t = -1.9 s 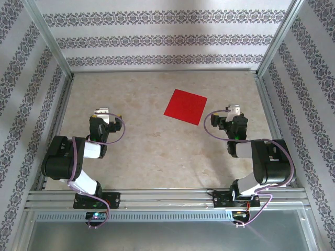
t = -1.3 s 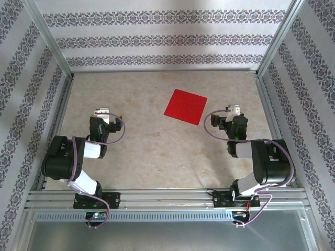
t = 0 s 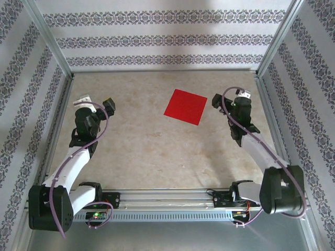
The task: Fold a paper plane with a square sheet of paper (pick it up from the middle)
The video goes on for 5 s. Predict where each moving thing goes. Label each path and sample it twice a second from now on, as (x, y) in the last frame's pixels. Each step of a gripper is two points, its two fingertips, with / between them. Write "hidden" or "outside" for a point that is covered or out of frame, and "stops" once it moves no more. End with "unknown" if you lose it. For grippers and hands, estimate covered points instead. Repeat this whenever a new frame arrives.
red square paper sheet: (186, 107) (186, 107) (186, 107) (175, 116) (168, 126) (164, 136) (162, 140) (162, 140) (162, 140) (163, 139) (164, 137)
robot's left gripper: (91, 105)/(108, 99) (110, 118)/(122, 111) (112, 120)/(125, 112) (113, 120)/(126, 112) (116, 123)/(128, 114) (137, 126)/(153, 122) (152, 138)/(169, 139) (156, 138)/(172, 139) (155, 139)/(170, 140) (155, 139)/(169, 140) (157, 140)/(166, 140)
robot's right gripper: (218, 96)/(234, 103) (188, 99)/(199, 108) (179, 96)/(191, 105) (167, 107)/(180, 113) (153, 133)/(167, 138) (178, 109)/(192, 116) (202, 118)/(217, 125) stops

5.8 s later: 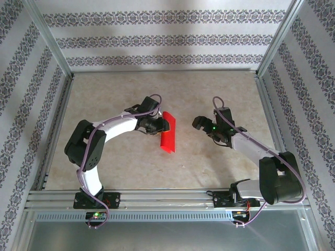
red square paper sheet: (167, 133) (165, 135) (163, 136) (161, 136) stops
robot's left gripper: (164, 131)/(168, 130) (157, 136)/(160, 135) (156, 136)/(159, 136) (155, 136)/(160, 135) (150, 135)/(160, 133) (151, 137)/(158, 136) stops
robot's right gripper: (195, 123)/(208, 132) (175, 131)/(180, 134) (167, 136)/(168, 136) (166, 138)/(167, 138) (166, 138)/(167, 138) (166, 134)/(171, 136) (183, 124)/(190, 127) (183, 125)/(191, 129) (177, 130)/(183, 133) (166, 134)/(168, 135) (165, 137)/(165, 137)

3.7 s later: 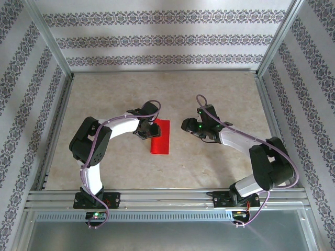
robot's left gripper: (151, 137)/(158, 136) (151, 138)/(158, 137) (151, 138)/(158, 137) (151, 138)/(158, 137) (149, 131)/(157, 130) (161, 134)/(163, 133) (158, 137)/(160, 137) (155, 139)/(156, 138) (145, 137)/(147, 136) (155, 143)/(156, 142) (146, 144)/(148, 144)
robot's right gripper: (183, 126)/(190, 130) (171, 131)/(176, 133) (165, 135)/(165, 136) (165, 137)/(165, 137) stops

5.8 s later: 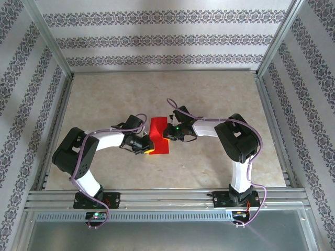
robot's left gripper: (152, 150)/(154, 150) (153, 143)/(154, 142) (149, 154)/(150, 153) (151, 140)/(152, 139) (155, 134)/(156, 134) (148, 129)/(149, 128) (154, 128)/(156, 128) (148, 126)/(149, 125) (151, 122)/(152, 121) (151, 122)/(152, 121) (146, 122)/(147, 121)

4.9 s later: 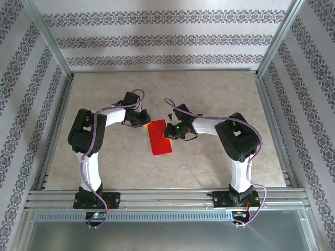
red square paper sheet: (159, 138) (161, 138) (163, 138) (164, 138) (164, 138) (164, 138) (164, 138) (164, 137) (164, 137) (165, 136) (167, 139)
robot's left gripper: (148, 123)/(149, 122) (145, 118)/(146, 117) (154, 128)/(155, 128) (154, 129)/(155, 129) (154, 129)/(155, 128) (154, 129)/(155, 128) (154, 129)/(154, 129) (154, 128)/(155, 128) (150, 119)/(153, 118) (144, 126)/(149, 122) (159, 135)/(163, 133)
robot's right gripper: (166, 138)/(166, 138) (169, 136)/(169, 136) (169, 137)/(169, 137) (165, 137)/(165, 137) (155, 141)/(155, 141) (155, 144)/(155, 144) (160, 150)/(160, 150) (164, 158)/(164, 158) (165, 129)/(166, 129) (165, 127)/(166, 127) (170, 125)/(175, 127)

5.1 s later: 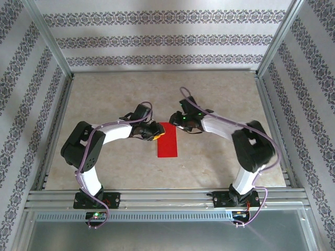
robot's right gripper: (172, 122)/(177, 125) (176, 144)/(183, 148) (174, 149)/(181, 153) (173, 151)/(180, 154) (173, 151)/(178, 154) (174, 151)/(175, 152) (177, 151)/(177, 151) (177, 151)/(178, 152) (175, 148)/(175, 149) (168, 144)/(168, 144) (166, 143)/(166, 143)

